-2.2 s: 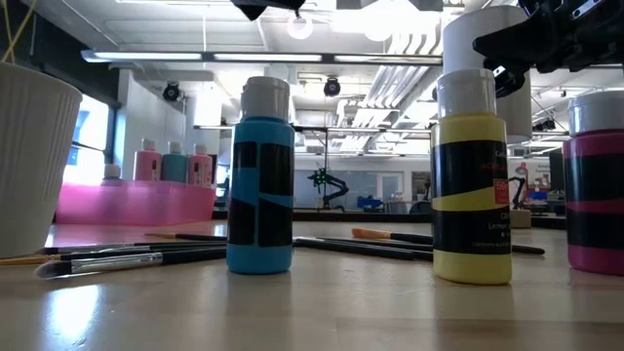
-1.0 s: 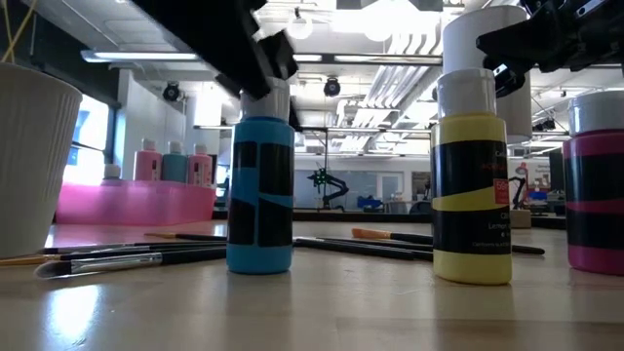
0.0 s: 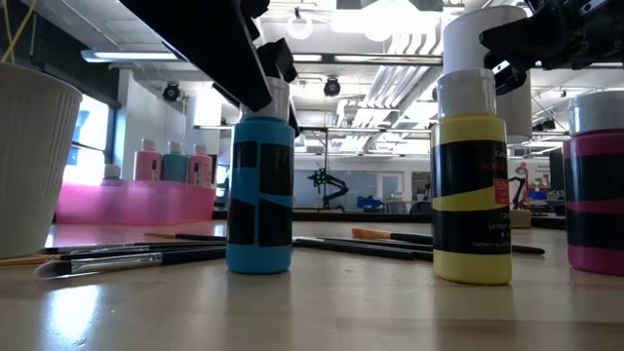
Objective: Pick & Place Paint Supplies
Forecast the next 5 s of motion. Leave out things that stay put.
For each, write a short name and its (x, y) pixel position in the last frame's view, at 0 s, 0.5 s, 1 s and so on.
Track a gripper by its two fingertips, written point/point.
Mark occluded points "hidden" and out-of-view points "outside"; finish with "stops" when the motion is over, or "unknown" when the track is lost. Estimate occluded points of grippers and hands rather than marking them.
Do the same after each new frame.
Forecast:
blue paint bottle: (261, 176) (260, 176) (258, 176) (252, 166) (248, 124) (223, 78) (194, 57) (167, 76) (152, 98) (145, 123) (143, 145)
robot's left gripper: (292, 137)/(265, 106) (289, 129)/(274, 111) (290, 128)/(275, 111) (286, 127)/(269, 107) (287, 94)/(275, 77) (243, 49)/(236, 39) (193, 24)/(193, 19) (170, 32)/(174, 30) (147, 75)/(152, 73) (147, 108)/(155, 108) (149, 126)/(158, 125)

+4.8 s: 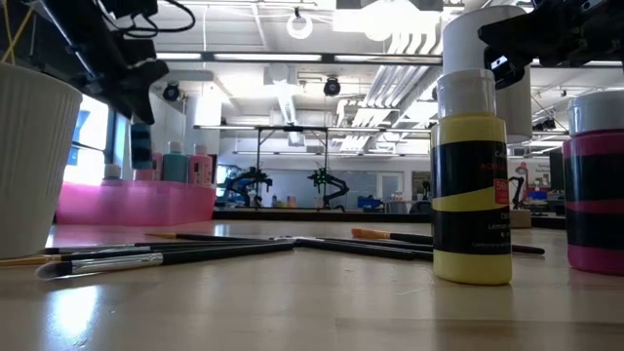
blue paint bottle: (141, 137) (145, 157) (145, 175) (140, 185) (142, 188) (141, 189) stops
robot's left gripper: (142, 123)/(151, 123) (150, 142)/(160, 142) (145, 155)/(156, 155) (141, 172)/(152, 172) (142, 171)/(153, 171) (140, 172)/(152, 172) (136, 178)/(149, 178) (135, 177)/(149, 178) (137, 177)/(150, 177) (142, 175)/(155, 175) (139, 174)/(159, 175)

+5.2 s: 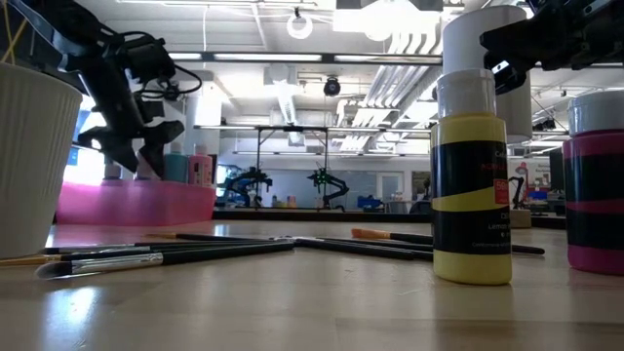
robot's left gripper: (141, 174)/(161, 174) (166, 151)/(184, 148) (191, 136)/(199, 131) (201, 24)/(198, 19) outside outside (189, 37)/(187, 35) (225, 55)/(225, 55) (234, 31)/(234, 30) stops
robot's right gripper: (482, 39)/(482, 40) (482, 39)/(482, 39) (482, 40)/(482, 40) (482, 42)/(482, 42) (482, 42)/(482, 42) (481, 44)/(480, 44) (463, 69)/(462, 70) (474, 134)/(474, 134) (487, 182)/(487, 182) (474, 214)/(474, 214) (448, 225)/(448, 225)

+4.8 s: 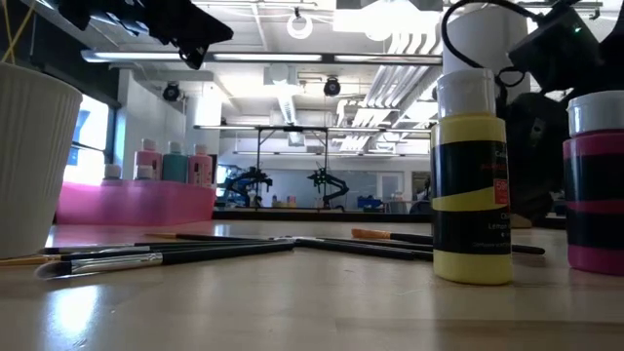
dark purple paint bottle: hidden (403, 196) (357, 197) (326, 197) (312, 199) stops
robot's left gripper: (233, 34)/(233, 34) (232, 36)/(232, 35) (229, 43)/(229, 43) (229, 43)/(229, 43) (229, 44)/(228, 44) (228, 47)/(228, 46) (225, 55)/(225, 55) (232, 64)/(232, 64) (246, 93)/(246, 93) (250, 100)/(250, 100) (250, 100)/(250, 100)
robot's right gripper: (464, 223)/(464, 223) (415, 223)/(415, 223) (368, 217)/(368, 217) (329, 220)/(329, 220) (315, 210)/(315, 210) (320, 158)/(320, 158) (367, 132)/(367, 132) (408, 67)/(408, 67) (444, 68)/(444, 68) (456, 71)/(456, 71) (446, 68)/(446, 68)

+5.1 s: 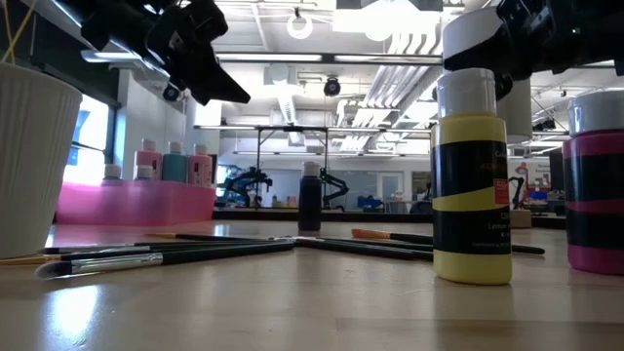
robot's left gripper: (250, 100)/(250, 100) (243, 88)/(243, 88) (209, 61)/(209, 61) (198, 60)/(198, 59) (196, 62)/(196, 61) (196, 62)/(196, 61) (196, 62)/(196, 62) (196, 62)/(196, 62) (196, 62)/(196, 62) (196, 62)/(196, 62) (193, 68)/(192, 67)
robot's right gripper: (443, 61)/(443, 61) (395, 97)/(395, 97) (365, 139)/(365, 139) (341, 170)/(341, 170) (349, 194)/(351, 194) (340, 195)/(354, 197) (343, 196)/(352, 197) (351, 200)/(359, 201) (355, 213)/(362, 215) (350, 220)/(358, 221) (351, 240)/(358, 240)

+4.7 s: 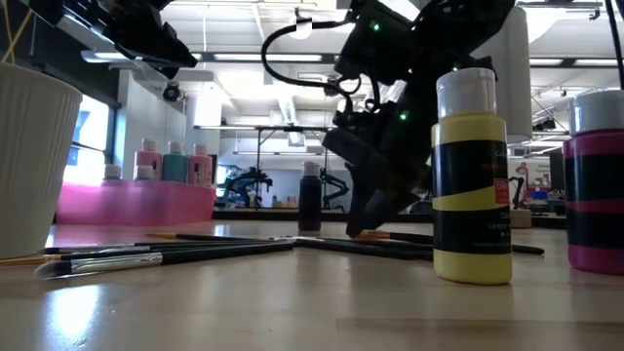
black paintbrush with orange bristles: (447, 242) (442, 241) (429, 171) (417, 101) (407, 54) (401, 42) (394, 31) (375, 19) (358, 12) stops
robot's left gripper: (196, 63)/(195, 63) (193, 68)/(193, 67) (192, 69)/(192, 68) (192, 69)/(192, 68) (190, 70)/(190, 70) (222, 71)/(221, 69) (236, 80)/(230, 71) (269, 44)/(262, 24) (299, 9)/outside (301, 8)/outside (304, 15)/outside
robot's right gripper: (350, 239)/(359, 239) (355, 241)/(356, 241) (350, 209)/(351, 209) (329, 95)/(329, 96) (352, 11)/(352, 11) (347, 7)/(347, 7) outside outside outside outside outside

